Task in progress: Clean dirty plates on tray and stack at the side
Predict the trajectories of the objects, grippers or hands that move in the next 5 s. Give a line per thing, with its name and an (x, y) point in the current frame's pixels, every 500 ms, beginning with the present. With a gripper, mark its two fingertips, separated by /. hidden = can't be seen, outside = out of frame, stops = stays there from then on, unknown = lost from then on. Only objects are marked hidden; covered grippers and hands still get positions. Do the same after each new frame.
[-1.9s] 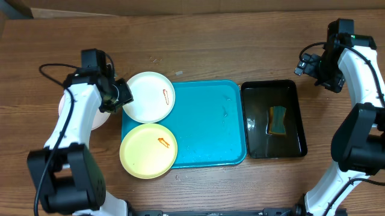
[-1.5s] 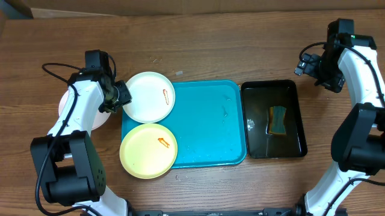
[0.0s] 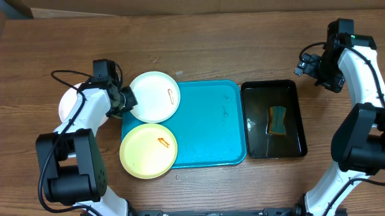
white plate with sauce smear: (154, 97) (173, 98) (196, 106) (206, 112) (207, 113) (207, 113) (207, 113) (205, 116) (205, 116) (204, 113) (203, 110)
robot's left gripper: (128, 106)/(130, 105) (147, 108)/(149, 107) (172, 115)/(174, 115) (179, 123)/(183, 123) (177, 115)/(184, 115) (176, 114)/(184, 113) (177, 116)/(183, 115) (178, 118)/(178, 118) (176, 111)/(183, 110) (176, 110)/(178, 110) (174, 113)/(179, 113)
robot's right gripper: (298, 75)/(325, 87) (298, 75)/(325, 88) (298, 75)/(325, 87) (298, 75)/(325, 88) (298, 75)/(325, 87) (298, 75)/(325, 87) (298, 75)/(325, 87) (298, 75)/(325, 88) (298, 75)/(325, 88) (298, 76)/(325, 88) (297, 93)/(317, 101)

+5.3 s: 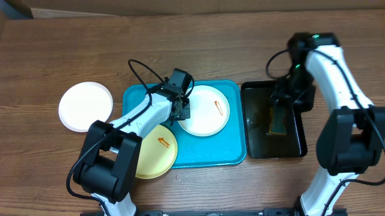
green and yellow sponge: (277, 121) (277, 121) (277, 130) (278, 130) (278, 128) (277, 128) (275, 128) (274, 128) (273, 128) stops
robot's right gripper: (276, 108)/(297, 114) (273, 132)/(283, 134) (268, 130)/(289, 133) (274, 127)/(279, 127) (269, 117)/(278, 119) (264, 112)/(288, 116) (273, 123)/(287, 125) (262, 123)/(277, 127) (267, 124)/(283, 127) (263, 126)/(276, 128) (265, 126)/(274, 128)

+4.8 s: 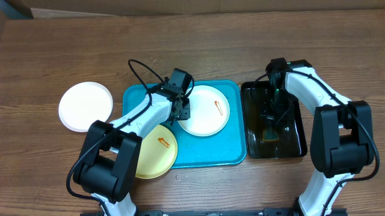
green and yellow sponge: (270, 128) (270, 128) (269, 129) (269, 127) (270, 122) (272, 119) (271, 120) (270, 121) (270, 122) (271, 124) (273, 119)
robot's left gripper: (171, 113)/(182, 112) (166, 114)/(176, 112) (170, 115)/(177, 113) (169, 114)/(178, 112) (174, 113)/(174, 113) (173, 113)/(176, 112) (174, 113)/(175, 113) (174, 113)/(175, 113) (173, 114)/(175, 113) (172, 113)/(176, 113) (171, 112)/(178, 110)
robot's right gripper: (267, 127)/(272, 128) (266, 126)/(272, 127) (265, 127)/(274, 128) (269, 127)/(270, 127) (269, 119)/(269, 119) (275, 116)/(275, 116) (278, 111)/(278, 111) (270, 117)/(274, 117) (266, 114)/(282, 114) (270, 123)/(270, 123) (275, 115)/(275, 115)

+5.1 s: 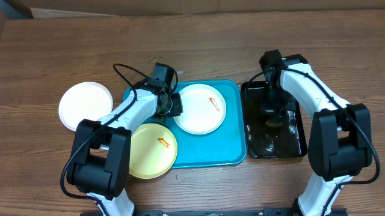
green and yellow sponge: (274, 118) (260, 122) (251, 124) (252, 108) (252, 92) (217, 93) (211, 102) (211, 105) (205, 112) (229, 86) (232, 78)
robot's right gripper: (275, 116)/(276, 116) (262, 120)/(262, 120) (251, 123)/(251, 123) (266, 121)/(266, 121) (257, 93)/(257, 93) (220, 91)/(220, 91) (220, 99)/(220, 99) (219, 104)/(219, 104) (201, 113)/(201, 113) (233, 90)/(233, 90) (243, 80)/(243, 80)

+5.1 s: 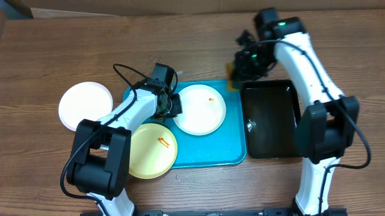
green and yellow sponge: (233, 77) (196, 85) (205, 86) (208, 91) (210, 90) (210, 93) (205, 99) (206, 93) (221, 90) (238, 88) (254, 104)
robot's right gripper: (233, 80)/(233, 80) (199, 89)/(199, 89) (209, 88)/(209, 88) (212, 91)/(212, 91) (215, 87)/(215, 86) (216, 97)/(216, 97) (211, 103)/(211, 103) (208, 95)/(208, 95) (203, 97)/(203, 96) (240, 91)/(240, 91) (274, 112)/(274, 112)

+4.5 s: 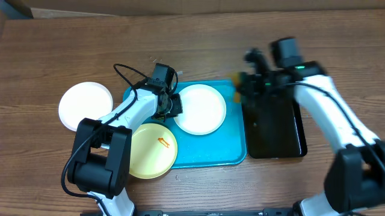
white plate with sauce smear: (200, 109) (200, 109) (200, 109) (200, 109) (200, 109) (200, 109) (200, 109) (199, 110) (197, 100) (194, 88) (210, 79)
green and yellow sponge: (238, 88) (254, 104) (270, 121) stops
robot's left gripper: (173, 112)/(176, 111) (173, 111)/(176, 111) (173, 112)/(176, 111) (173, 112)/(176, 112) (173, 112)/(176, 112) (173, 113)/(176, 112) (173, 113)/(176, 112) (172, 113)/(176, 112) (173, 114)/(176, 113) (170, 100)/(170, 100) (175, 67)/(175, 67)
robot's right gripper: (240, 91)/(240, 91) (274, 112)/(274, 112) (268, 118)/(281, 121) (265, 117)/(265, 117) (249, 114)/(249, 114) (251, 107)/(251, 107) (246, 116)/(247, 116) (245, 115)/(247, 116) (294, 83)/(301, 88) (331, 84)/(351, 105) (331, 84)/(351, 105)

